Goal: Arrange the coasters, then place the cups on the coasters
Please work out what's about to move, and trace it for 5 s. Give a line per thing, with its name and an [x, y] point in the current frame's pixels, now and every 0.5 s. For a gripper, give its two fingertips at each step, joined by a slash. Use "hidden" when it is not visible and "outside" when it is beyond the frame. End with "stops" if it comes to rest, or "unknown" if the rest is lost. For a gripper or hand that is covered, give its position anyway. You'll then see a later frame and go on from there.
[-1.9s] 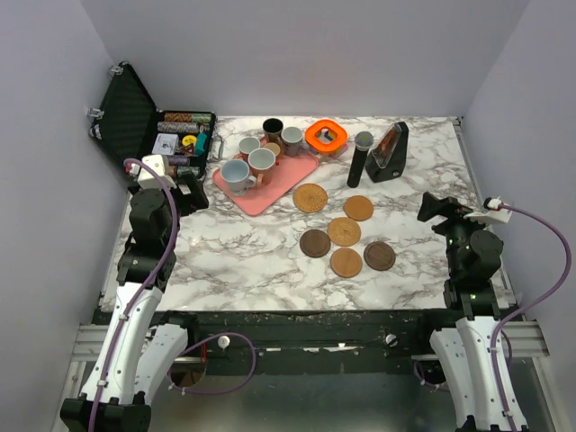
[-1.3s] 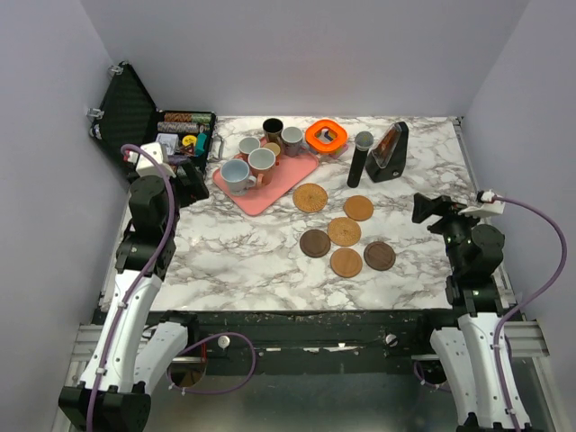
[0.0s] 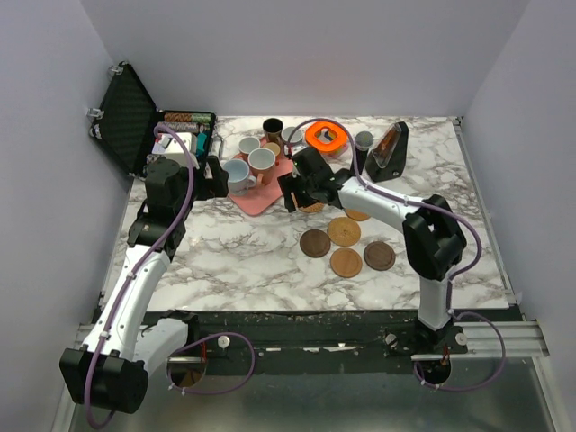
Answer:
woven rattan coaster: [310, 198] [310, 198] [310, 198] [309, 201] [302, 211] [289, 222] stops
robot's left gripper: [196, 172]/[227, 173] [201, 173]/[232, 174] [205, 172]/[234, 174] stops
robot's right gripper: [287, 205]/[307, 197] [294, 202]/[308, 197] [295, 205]/[310, 199] [292, 209]/[306, 203] [287, 220]/[300, 213] [274, 231]/[286, 224] [273, 230]/[286, 224] [268, 221]/[285, 211] [303, 230]/[320, 220] [332, 229]/[351, 224] [335, 231]/[351, 228]

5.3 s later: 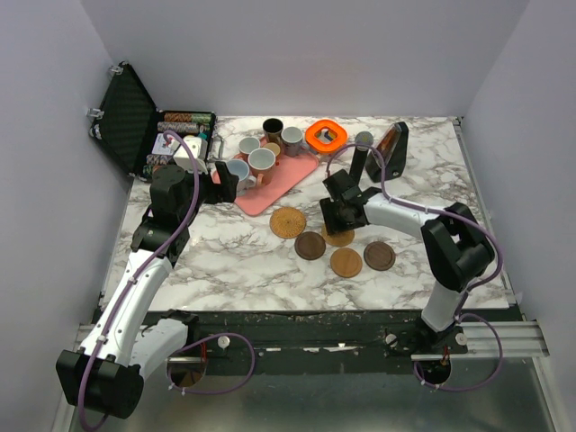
woven rattan coaster: [338, 232] [323, 242] [308, 252] [298, 258] [293, 258] [292, 257] [291, 255] stops
dark wooden coaster: [310, 246] [293, 252] [275, 258] [264, 261] [260, 262] [259, 262] [258, 262] [257, 262] [257, 262] [257, 262] hidden
robot's right gripper: [328, 233]/[344, 230] [314, 245]/[329, 239] [298, 259]/[312, 252] [289, 261]/[303, 254] [285, 260]/[299, 254] [284, 259]/[299, 253] [284, 257]/[299, 251] [283, 253]/[297, 247] [279, 256]/[297, 247] [248, 263]/[263, 249] [246, 280]/[257, 267]

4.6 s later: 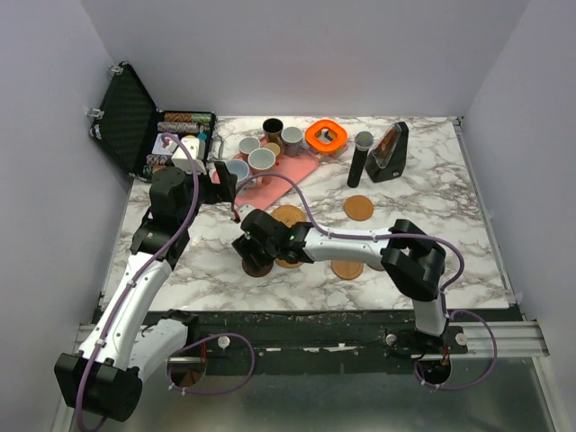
dark wooden coaster: [257, 262] hidden [269, 285] [281, 283] [301, 280] [318, 277] [318, 277] [319, 276] [323, 267] [327, 259] [329, 255]
light wooden coaster: [347, 265] [347, 265] [347, 265] hidden hidden hidden hidden hidden hidden hidden [351, 234]
robot's right gripper: [247, 265]/[262, 251] [246, 282]/[257, 268] [259, 297]/[269, 283] [282, 299]/[294, 288] [308, 282]/[323, 275] [320, 283]/[342, 274] [325, 279]/[344, 275] [330, 264]/[345, 263] [339, 246]/[353, 246] [335, 260]/[361, 256] [324, 273]/[350, 265]

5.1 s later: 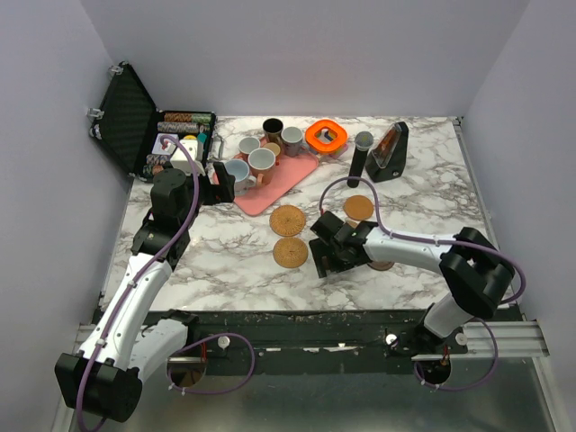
dark wooden coaster: [329, 255] [326, 248] [322, 239] [320, 228] [320, 224] [320, 221] stops
dark wooden coaster: [380, 256] [380, 256] [380, 256] [380, 256] [380, 256] [380, 256] [380, 256] [379, 257] [379, 257] [371, 259] [355, 260]
robot's right gripper: [323, 272]/[348, 265] [318, 265]/[338, 259] [318, 253]/[336, 249] [318, 241]/[336, 238] [318, 236]/[336, 233] [316, 232]/[333, 229] [324, 233]/[349, 229] [360, 258]/[380, 257] [356, 259]/[372, 259] [345, 266]/[360, 264] [318, 262]/[332, 260]

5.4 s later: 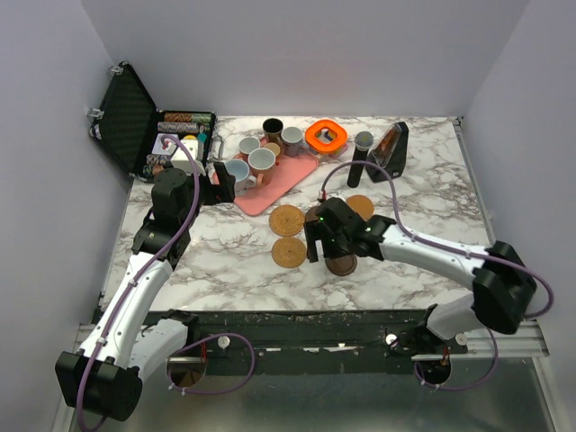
dark wooden coaster: [341, 261] [341, 261] [341, 261] [340, 260] [331, 254] [324, 250] stops
robot's right gripper: [310, 254]/[336, 249] [340, 281]/[368, 276] [337, 281]/[360, 274] [335, 274]/[355, 268] [327, 268]/[345, 261] [320, 265]/[338, 259] [319, 264]/[337, 257] [318, 262]/[336, 256] [316, 263]/[341, 254] [329, 254]/[356, 247] [359, 225]/[384, 227]

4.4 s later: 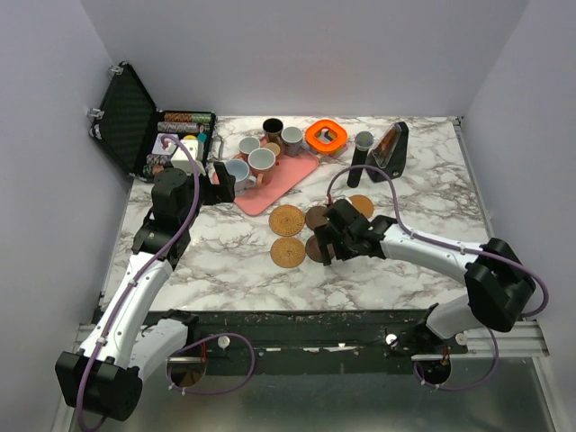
light wooden coaster: [358, 208] [358, 208] [358, 208] [358, 208] [358, 208] [357, 209] [354, 212] [352, 215] stops
robot's right gripper: [326, 257]/[352, 249] [358, 228]/[384, 229] [365, 199]/[386, 201] [366, 203]/[379, 205] [366, 208]/[375, 209] [363, 213]/[370, 213] [359, 219]/[366, 220] [357, 222]/[364, 222] [357, 223]/[363, 223] [355, 224]/[363, 224] [354, 224]/[370, 224]

